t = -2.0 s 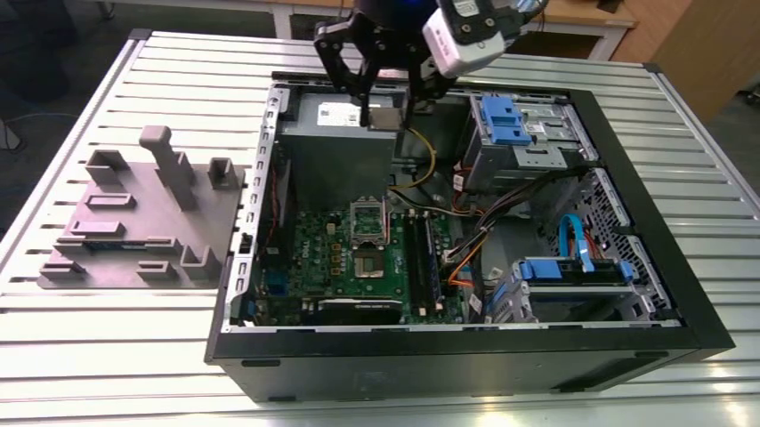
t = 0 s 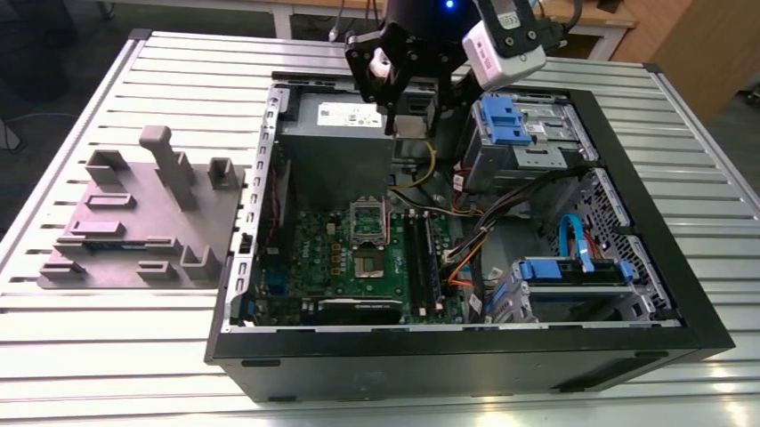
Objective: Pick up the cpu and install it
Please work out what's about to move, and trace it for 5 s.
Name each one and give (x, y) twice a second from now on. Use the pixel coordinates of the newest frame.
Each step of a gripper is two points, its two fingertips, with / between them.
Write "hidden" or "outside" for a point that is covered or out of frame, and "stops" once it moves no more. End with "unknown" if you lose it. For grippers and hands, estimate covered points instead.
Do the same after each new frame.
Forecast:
square silver CPU: (411, 127) (411, 127) (411, 128) (415, 133) (419, 139) (418, 146) (416, 153) (416, 155) (415, 157) (415, 168) (414, 173)
gripper: (428, 134)/(392, 133) (428, 135)/(392, 133) (428, 135)/(392, 133) (430, 139)/(395, 138) (436, 145)/(401, 144) (434, 152)/(400, 151) (433, 159)/(400, 158) (432, 162)/(399, 161) (432, 163)/(399, 161) (432, 171)/(399, 170) (430, 181)/(398, 180)

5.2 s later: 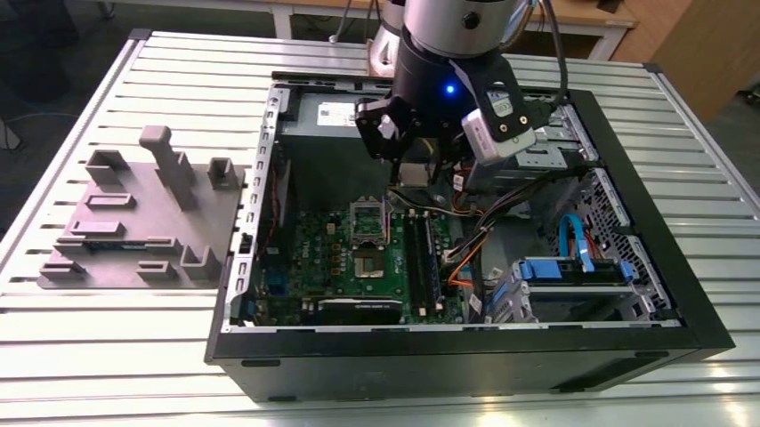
square silver CPU: (413, 174) (413, 174) (413, 174) (413, 174) (412, 181) (410, 188) (405, 195) (395, 200) (388, 206) (388, 213) (387, 220)
gripper: (430, 181)/(397, 180) (430, 181)/(397, 180) (430, 181)/(397, 180) (430, 181)/(397, 180) (429, 184)/(396, 183) (427, 193)/(394, 193) (422, 199)/(390, 200) (410, 204)/(378, 204) (406, 210)/(374, 211) (406, 220)/(374, 220) (404, 224)/(373, 225)

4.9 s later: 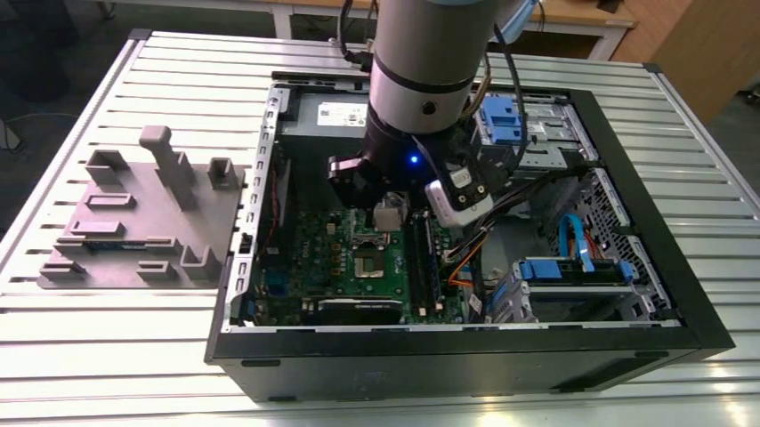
square silver CPU: (387, 219) (386, 223) (384, 227) (382, 231) (381, 235) (379, 240) (379, 243) (377, 247) stops
gripper: (404, 224)/(373, 224) (404, 227)/(373, 228) (403, 231)/(372, 231) (401, 235)/(370, 235) (398, 239)/(368, 240) (397, 244)/(367, 244) (396, 248)/(366, 248) (395, 251)/(366, 251) stops

